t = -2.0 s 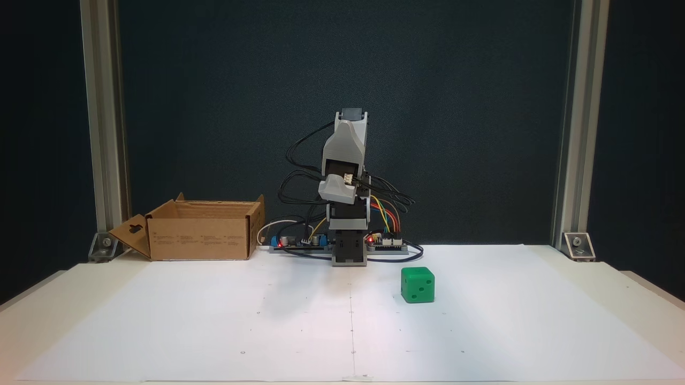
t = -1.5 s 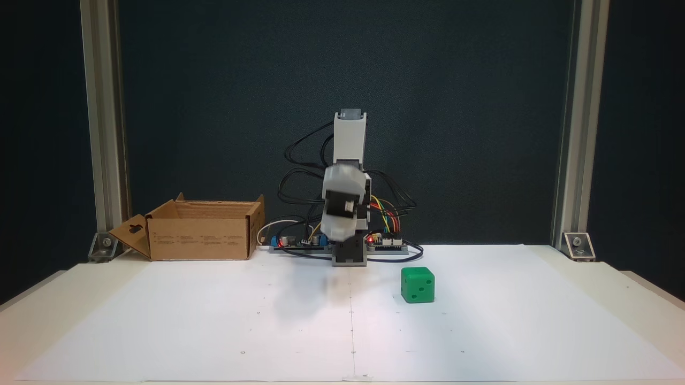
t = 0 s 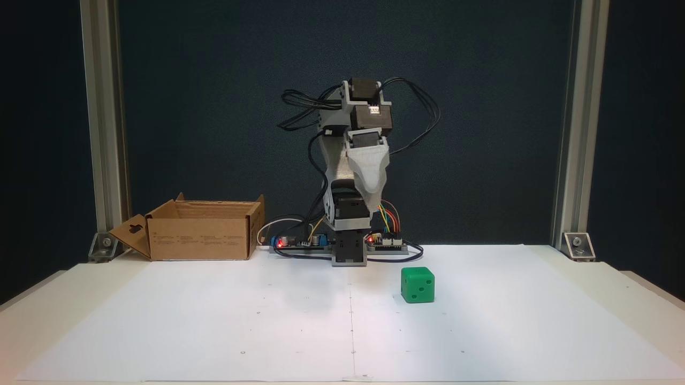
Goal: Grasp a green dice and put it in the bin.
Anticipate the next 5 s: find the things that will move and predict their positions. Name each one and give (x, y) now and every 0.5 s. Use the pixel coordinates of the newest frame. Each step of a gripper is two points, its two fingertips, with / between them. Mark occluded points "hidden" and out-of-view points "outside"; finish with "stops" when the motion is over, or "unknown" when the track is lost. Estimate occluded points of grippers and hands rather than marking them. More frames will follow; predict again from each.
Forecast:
gripper: (379, 195)/(379, 205) (395, 207)/(397, 209) (401, 201)/(405, 204) (406, 210)/(409, 210) (419, 216)/(417, 215) (412, 236)/(411, 231) (415, 238)/(414, 233) (414, 252)/(413, 245) (419, 258)/(416, 251) (420, 273)/(417, 263) (425, 286)/(421, 275)

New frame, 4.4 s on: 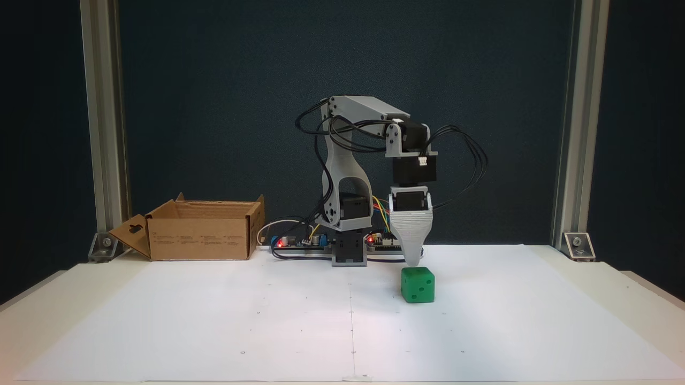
green dice: (417, 284) (417, 284) (417, 284) (417, 284) (418, 285) (418, 285) (417, 285) (416, 285) (396, 260) (372, 216) (347, 166)
gripper: (419, 270)/(417, 261) (425, 283)/(421, 272) (426, 293)/(421, 280) (416, 300)/(413, 285) (418, 301)/(415, 288) (425, 304)/(421, 291) (425, 305)/(422, 294) (419, 304)/(418, 296) (407, 288)/(409, 282) (368, 234)/(379, 234) (362, 165)/(375, 172)

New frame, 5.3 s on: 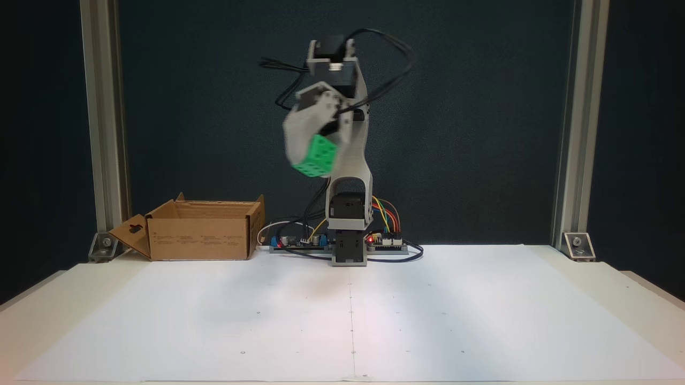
green dice: (315, 156) (265, 148) (249, 159) (233, 170) (219, 185) (209, 208) (207, 210) hidden hidden hidden hidden
gripper: (303, 164)/(320, 173) (245, 152)/(263, 162) (222, 166)/(241, 172) (222, 176)/(240, 180) (205, 193)/(222, 197) (194, 218)/(211, 221) (184, 215)/(210, 219) (171, 204)/(201, 210) (139, 148)/(177, 169) (199, 59)/(228, 102) (299, 61)/(316, 110)

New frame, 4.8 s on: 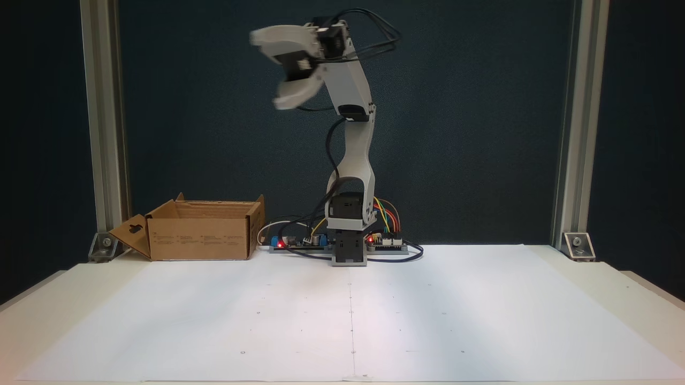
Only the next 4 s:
gripper: (265, 37)/(285, 87) (342, 170)/(350, 199) (352, 162)/(359, 202) (352, 160)/(359, 205) (354, 153)/(359, 201) (353, 198)/(358, 240) (353, 143)/(358, 191) (351, 113)/(357, 158) (351, 122)/(357, 166)

